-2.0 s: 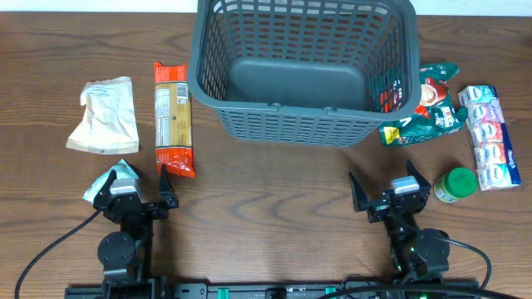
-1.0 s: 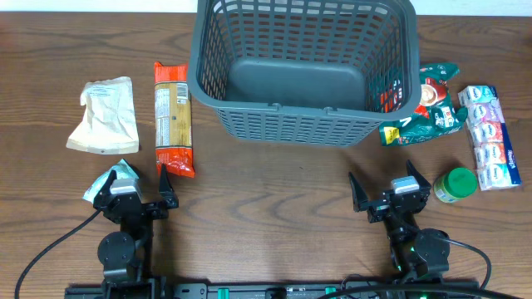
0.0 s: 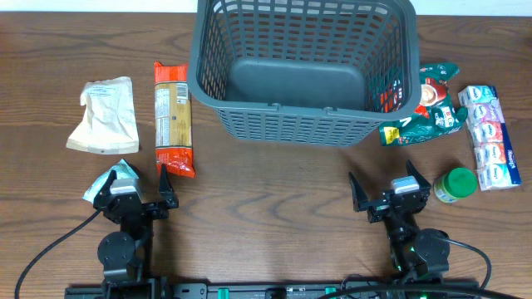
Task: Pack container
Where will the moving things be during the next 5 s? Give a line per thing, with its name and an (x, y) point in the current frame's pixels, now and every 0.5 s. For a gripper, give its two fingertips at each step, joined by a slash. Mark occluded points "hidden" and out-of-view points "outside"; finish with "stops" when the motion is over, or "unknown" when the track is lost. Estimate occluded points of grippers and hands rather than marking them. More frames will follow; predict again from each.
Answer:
robot's right gripper: (358, 173)/(401, 163) (358, 173)/(401, 163) (358, 173)/(401, 163) (361, 173)/(404, 167) (422, 137)/(481, 143) (488, 43)/outside (497, 41)/outside (481, 44)/outside (443, 74)/(483, 77) (413, 91)/(447, 97) (407, 104)/(440, 110)

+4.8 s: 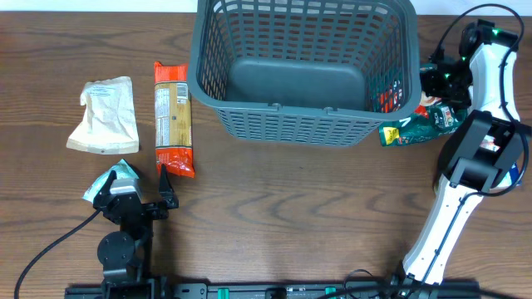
green Nescafe coffee bag: (420, 105) (421, 105) (425, 104) (456, 78) (495, 46) (447, 43) (376, 46) (340, 49) (341, 61) (338, 75) (332, 82)
robot's right gripper: (407, 103)/(441, 109) (424, 107)/(425, 107) (424, 108)/(426, 108) (465, 79)/(468, 80) outside (439, 14)/(443, 13) (364, 34)/(367, 33) (356, 42)/(359, 42) (354, 58)/(357, 58) (347, 80)/(349, 80) (326, 78)/(362, 75)

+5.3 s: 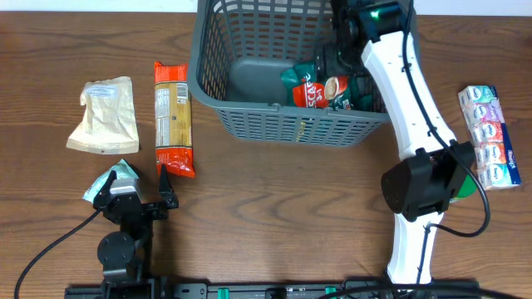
small jar with green lid: (455, 184) hidden (455, 184) (455, 184) (455, 184) (455, 184) (455, 184) (455, 184) (455, 184) (455, 181) (461, 170)
robot's right gripper: (325, 70)/(364, 67) (380, 16)/(433, 28) (491, 2)/outside outside outside (513, 133)/outside (481, 161)/(494, 202) (469, 163)/(480, 202) (452, 171)/(464, 206) (456, 177)/(461, 193) (456, 175)/(462, 191)

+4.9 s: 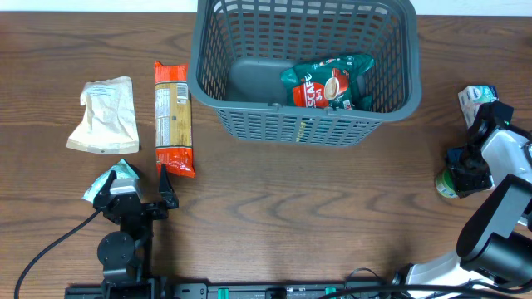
small jar with green lid: (455, 180) (485, 130) (494, 22) (359, 23) (332, 79) (322, 90) (319, 91) (315, 93) (303, 96) (254, 108) (248, 108)
robot's right gripper: (456, 176)/(462, 192) (494, 119)/(501, 137) (485, 8)/(507, 23) (354, 25)/(377, 26) (324, 73)/(343, 71) (317, 85)/(335, 83) (314, 88)/(331, 86) (303, 91)/(340, 86) (298, 70)/(337, 65) (320, 39)/(365, 36) (453, 36)/(506, 57)

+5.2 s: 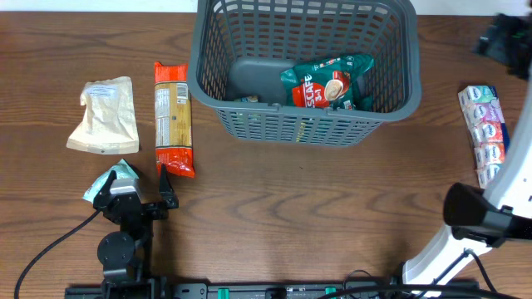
multicolour Kleenex tissue multipack: (489, 137) (489, 137) (489, 137) (488, 136) (481, 129) (466, 117) (451, 106) (447, 67) (390, 37) (336, 31) (305, 37)
robot's right gripper: (502, 50)/outside outside (478, 129)/(520, 147) (474, 146)/(514, 159) (465, 147)/(503, 160) (426, 131)/(434, 132) (418, 130)/(425, 132) (457, 68)/(466, 70) (399, 50)/(410, 45) (338, 79)/(344, 71) (327, 84)/(331, 76)

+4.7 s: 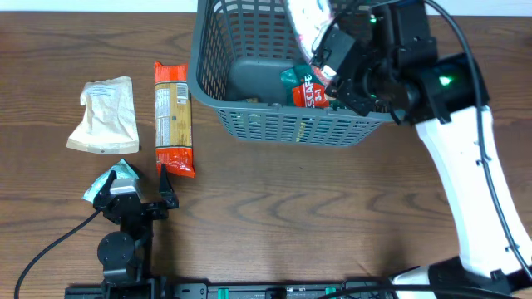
multicolour Kleenex tissue multipack: (316, 35) (298, 38) (290, 44) (285, 58) (280, 73) (275, 87) stops
robot's left gripper: (118, 170)/(163, 166) (118, 170)/(163, 166) (118, 170)/(163, 166) (118, 170)/(163, 166) (118, 170)/(163, 166) (118, 170)/(163, 166) (118, 170)/(163, 166) (114, 178)/(161, 174) (121, 123)/(167, 121) (145, 114)/(184, 110) (162, 128)/(197, 124)
robot's right gripper: (332, 82)/(338, 74) (326, 87)/(331, 79) (319, 98)/(329, 81) (309, 94)/(334, 61) (404, 28)/(462, 31) (526, 45)/outside outside stops

